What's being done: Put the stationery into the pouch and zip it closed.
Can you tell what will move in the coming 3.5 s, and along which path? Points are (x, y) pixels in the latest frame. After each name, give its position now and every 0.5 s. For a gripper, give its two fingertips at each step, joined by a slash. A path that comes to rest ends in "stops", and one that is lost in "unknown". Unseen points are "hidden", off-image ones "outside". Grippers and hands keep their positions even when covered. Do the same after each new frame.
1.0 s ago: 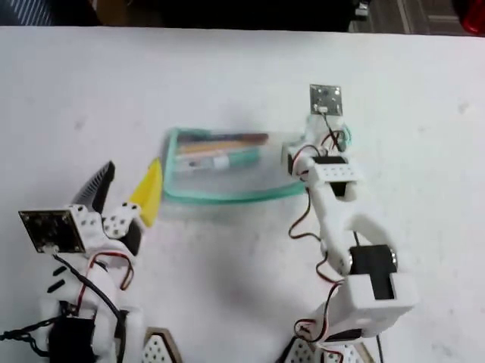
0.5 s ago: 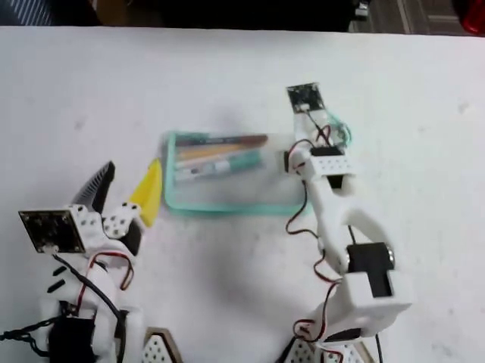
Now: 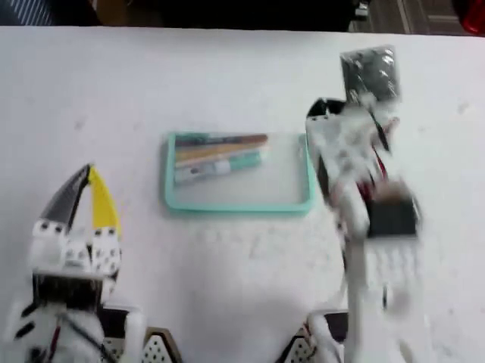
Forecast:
left gripper: (89, 164)/(92, 166) (37, 261)/(42, 263) (47, 286)/(51, 289) (101, 234)/(105, 236) (134, 217)/(138, 218) (137, 226)/(140, 227) (133, 232)/(137, 233) (134, 232)/(138, 233)
right gripper: (320, 99)/(341, 102) (354, 221)/(363, 216) (339, 265)/(347, 262) (335, 223)/(342, 221) (328, 188)/(335, 189) (317, 211)/(323, 212) (320, 234)/(325, 234) (320, 234)/(325, 234)

